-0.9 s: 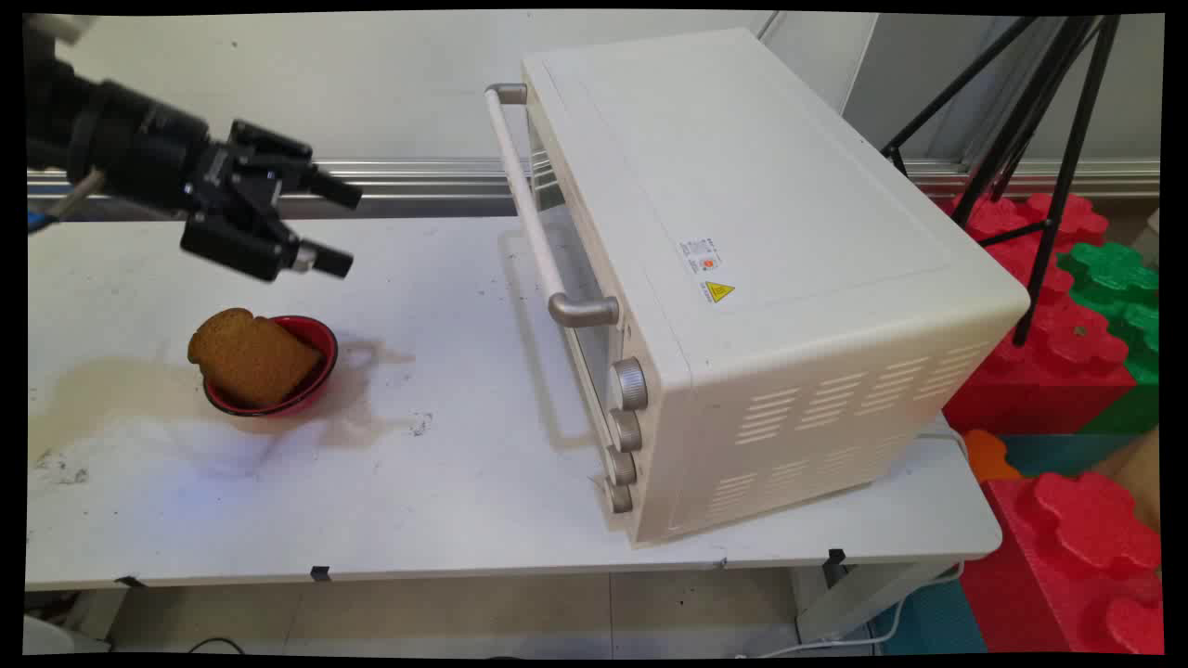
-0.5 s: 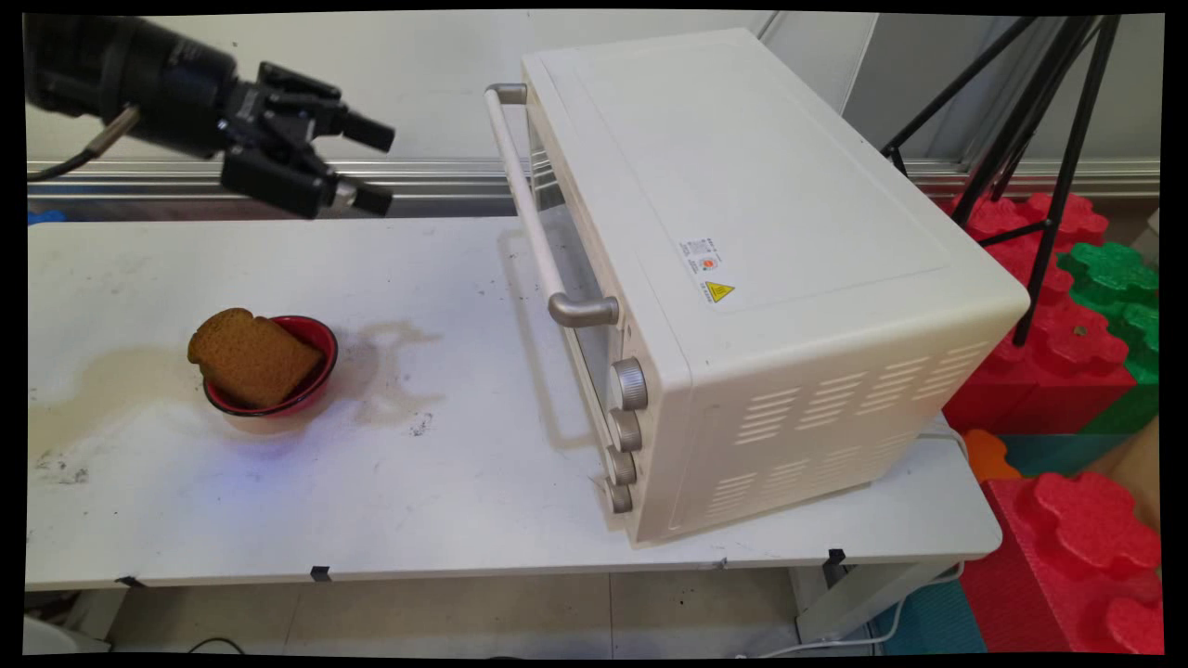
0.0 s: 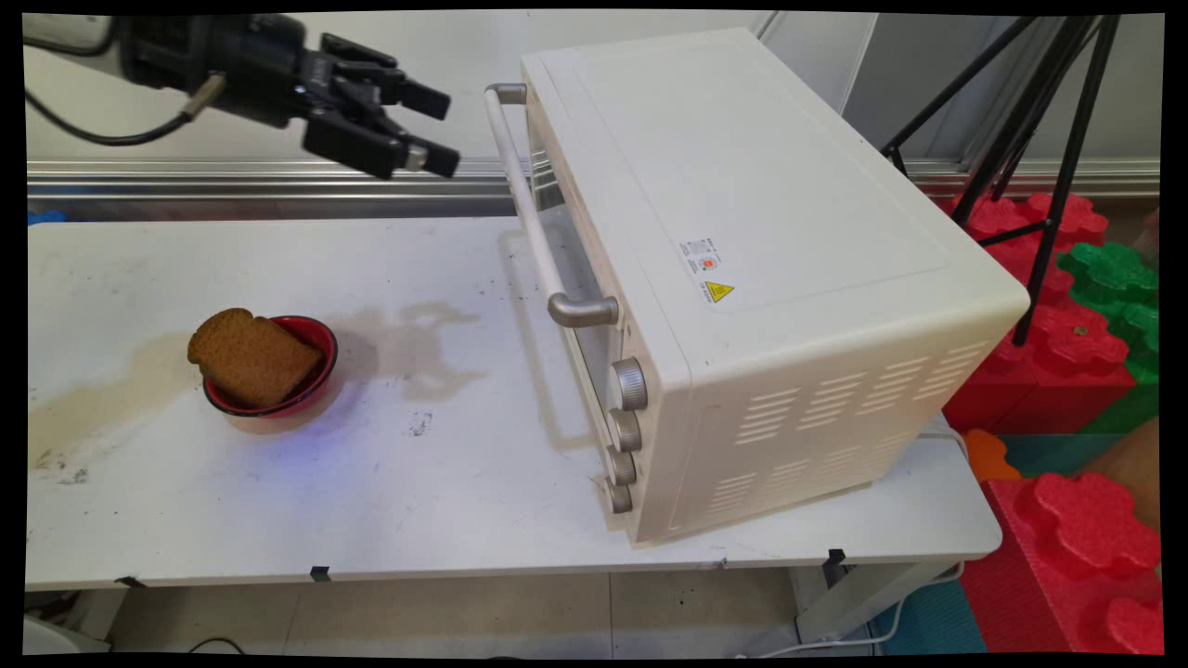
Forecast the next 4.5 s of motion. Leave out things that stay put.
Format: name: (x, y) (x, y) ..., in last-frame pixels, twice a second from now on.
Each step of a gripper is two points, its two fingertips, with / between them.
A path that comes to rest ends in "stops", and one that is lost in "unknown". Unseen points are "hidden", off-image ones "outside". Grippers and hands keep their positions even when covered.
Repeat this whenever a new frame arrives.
glass oven door with handle: (561, 265) (561, 265) (561, 265) (561, 265) (561, 265) (558, 268) (544, 273) (524, 282) (502, 294) (483, 308)
black robot gripper: (455, 165)/(447, 108) (510, 167)/(496, 113) (537, 176)/(520, 122) (553, 170)/(550, 152) (551, 184)/(555, 173) (546, 192)/(548, 181) (522, 210)/(526, 199) (491, 234)/(494, 223) (454, 263)/(456, 252) (418, 294)/(420, 283)

